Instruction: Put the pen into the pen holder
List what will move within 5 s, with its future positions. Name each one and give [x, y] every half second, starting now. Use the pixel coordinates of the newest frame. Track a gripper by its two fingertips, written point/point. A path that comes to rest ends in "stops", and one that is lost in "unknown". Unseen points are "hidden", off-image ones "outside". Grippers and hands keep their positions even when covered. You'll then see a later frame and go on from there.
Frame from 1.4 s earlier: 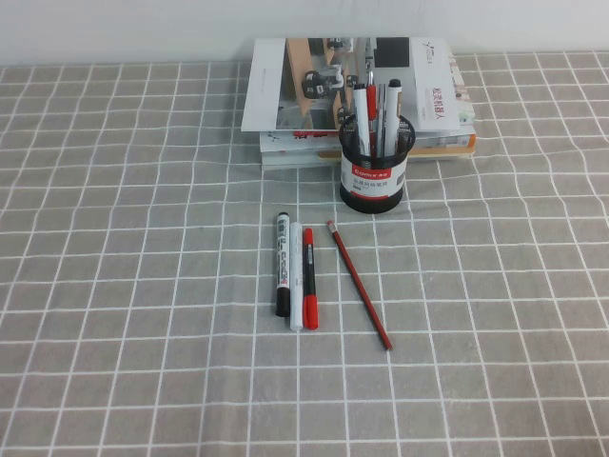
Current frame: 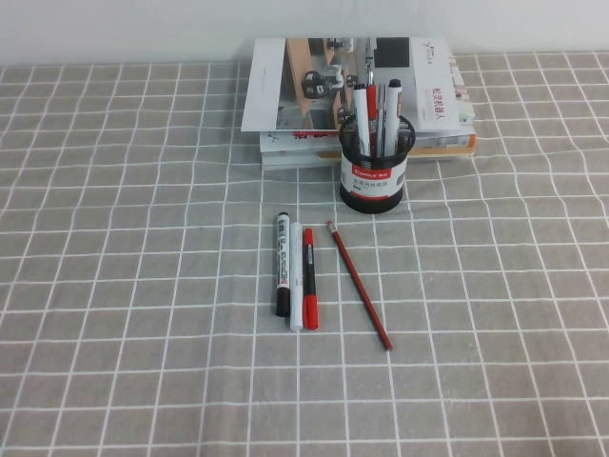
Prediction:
red pencil with eraser: [360, 285] [360, 285] [360, 285] [360, 285] [360, 285] [360, 285] [360, 285] [360, 285] [360, 285] [366, 238] [375, 161]
robot's right gripper: outside outside outside outside [502, 229]/[502, 229] [418, 242]/[418, 242] [326, 260]/[339, 251] [345, 256]/[364, 244] [349, 270]/[358, 264] [322, 225]/[323, 224] [333, 126]/[334, 125]

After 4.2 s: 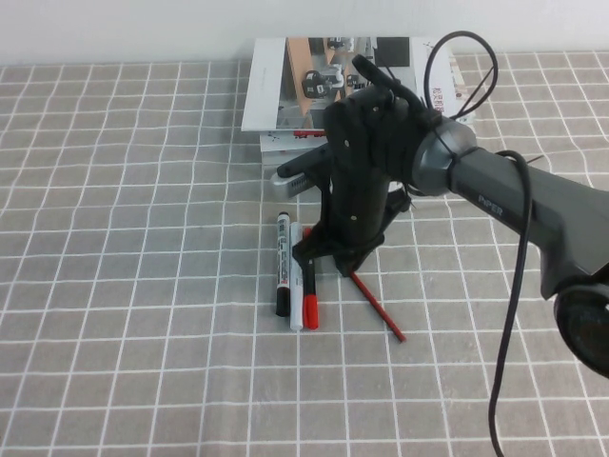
red pencil with eraser: [361, 285] [369, 207] [378, 130] [382, 74] [365, 101] [348, 128] [344, 133] stops
robot's right gripper: [345, 267]/[347, 266] [316, 180]/[317, 180] [382, 41]/[384, 40] [374, 36]/[377, 35] [371, 60]/[395, 54] outside outside outside outside outside outside

